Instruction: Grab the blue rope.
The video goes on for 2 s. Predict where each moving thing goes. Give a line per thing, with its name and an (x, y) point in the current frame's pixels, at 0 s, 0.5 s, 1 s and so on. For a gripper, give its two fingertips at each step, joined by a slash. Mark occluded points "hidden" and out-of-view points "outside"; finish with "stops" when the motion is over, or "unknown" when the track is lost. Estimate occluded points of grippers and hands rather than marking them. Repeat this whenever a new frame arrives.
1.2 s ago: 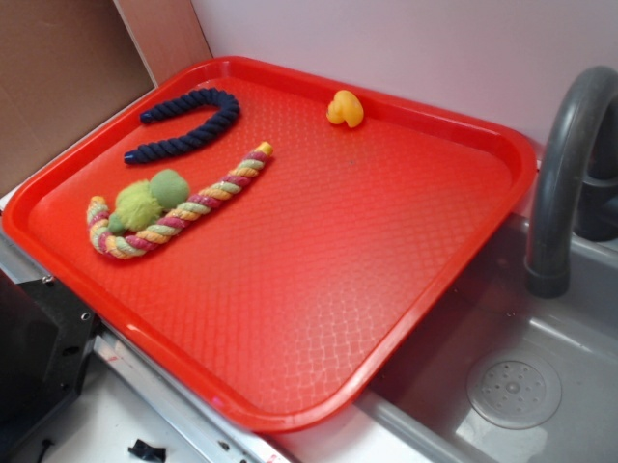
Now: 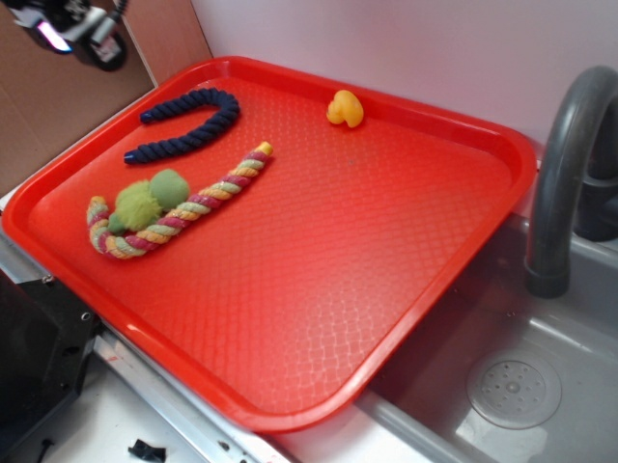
robot's right gripper: (77, 42)/(116, 54) (146, 72)/(185, 86) (181, 118)/(214, 136) (195, 129)/(225, 149) (210, 134)/(225, 143)

